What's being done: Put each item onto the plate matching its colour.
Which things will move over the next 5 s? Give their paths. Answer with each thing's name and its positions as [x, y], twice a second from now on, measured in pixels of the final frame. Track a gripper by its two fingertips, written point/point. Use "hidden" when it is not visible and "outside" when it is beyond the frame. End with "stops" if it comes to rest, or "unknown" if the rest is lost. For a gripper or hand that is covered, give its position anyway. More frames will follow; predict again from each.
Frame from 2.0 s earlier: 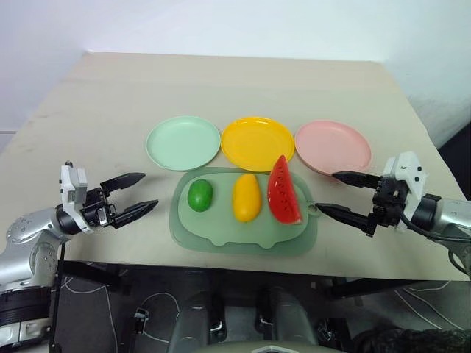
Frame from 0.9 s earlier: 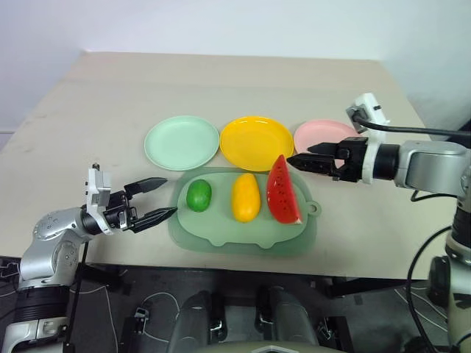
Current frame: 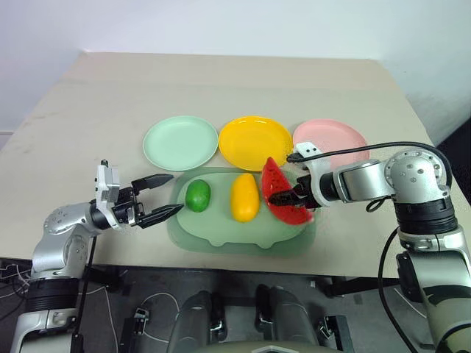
red watermelon slice: [283, 194] [300, 173] [317, 153] [331, 135] [330, 135] [331, 135] [330, 135] [330, 136] [330, 136] [328, 136] [326, 136]
yellow mango: [245, 198] [243, 198] [240, 198] [238, 198] [238, 198] [238, 198] [237, 198] [234, 199] [242, 172] [254, 133] [249, 136]
green lime: [198, 196] [196, 196] [193, 197] [191, 197] [191, 197] [191, 197] [191, 198] [191, 198] [190, 198] [188, 199] [187, 199]
mint green plate: [181, 143] [178, 144] [175, 144] [173, 144] [171, 145] [173, 145] [171, 145] [172, 145] [172, 145] [169, 146] [167, 146]
left gripper: [174, 176]/[184, 205] [173, 177]/[183, 205] [172, 177]/[182, 206] [171, 177]/[182, 206] [166, 176]/[179, 204] [164, 179]/[175, 210] [164, 178]/[175, 209] [163, 179]/[175, 209] [158, 178]/[171, 207] [150, 173]/[165, 201] [149, 175]/[165, 202]
right gripper: [278, 195]/[268, 200] [295, 175]/[286, 180] [312, 155]/[305, 160] [331, 132]/[322, 138] [295, 124]/[277, 148] [262, 163]/[244, 179] [246, 183]/[227, 191] [235, 198]/[220, 204] [241, 174]/[229, 179] [251, 135]/[240, 137] [247, 133]/[234, 135]

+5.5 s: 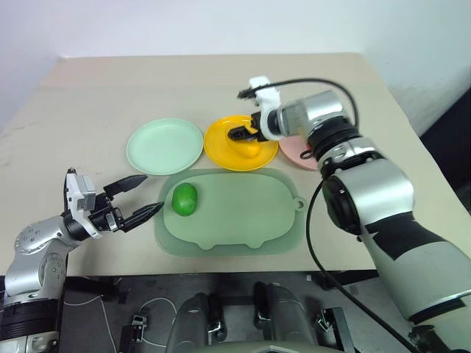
red watermelon slice: [324, 135] [325, 136] [329, 136] [334, 137] [335, 137] [336, 138] [341, 139] [341, 139] [339, 139] stops
yellow mango: [244, 140] [247, 138] [251, 139] [256, 140] [257, 140] [258, 140] [262, 140] [263, 140] [261, 140] stops
green lime: [185, 199] [185, 199] [191, 197] [195, 196] [196, 196] [196, 194] [199, 190] [200, 174] [196, 136] [184, 141] [177, 150]
mint green plate: [165, 147] [166, 146] [173, 145] [178, 144] [179, 144] [181, 144] [185, 143] [185, 143] [183, 143] [185, 142] [181, 146]
left gripper: [147, 176]/[164, 203] [144, 169]/[161, 195] [147, 163]/[168, 185] [156, 168]/[179, 187] [179, 177]/[204, 194] [191, 189]/[213, 202] [197, 184]/[221, 193] [193, 170]/[217, 177] [190, 135]/[213, 140] [177, 138]/[199, 143] [169, 148]/[197, 156]
right gripper: [243, 131]/[227, 134] [263, 127]/[249, 151] [281, 149]/[268, 177] [285, 162]/[273, 192] [289, 153]/[274, 183] [299, 149]/[284, 179] [301, 149]/[286, 178] [301, 150]/[285, 180] [295, 153]/[280, 182] stops

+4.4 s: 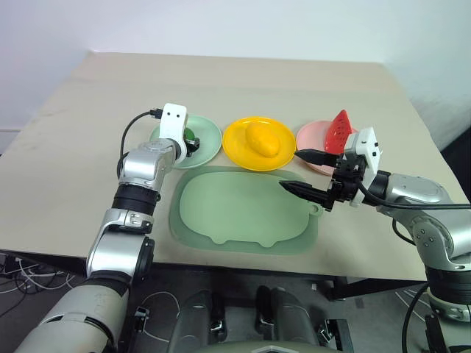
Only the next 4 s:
green lime: [184, 140] [182, 146] [157, 167] [170, 161] [171, 156] [168, 156] [165, 157] [166, 156] [165, 142]
mint green plate: [185, 142] [182, 143] [179, 160] [178, 164] [177, 164] [175, 165] [173, 165] [174, 164] [173, 150]
left gripper: [177, 137]/[199, 141] [174, 144]/[202, 152] [150, 161]/[176, 173] [159, 153]/[185, 165] [150, 146]/[173, 167] [157, 176]/[173, 206] [168, 185]/[182, 214] [168, 171]/[185, 198] [164, 155]/[185, 177]

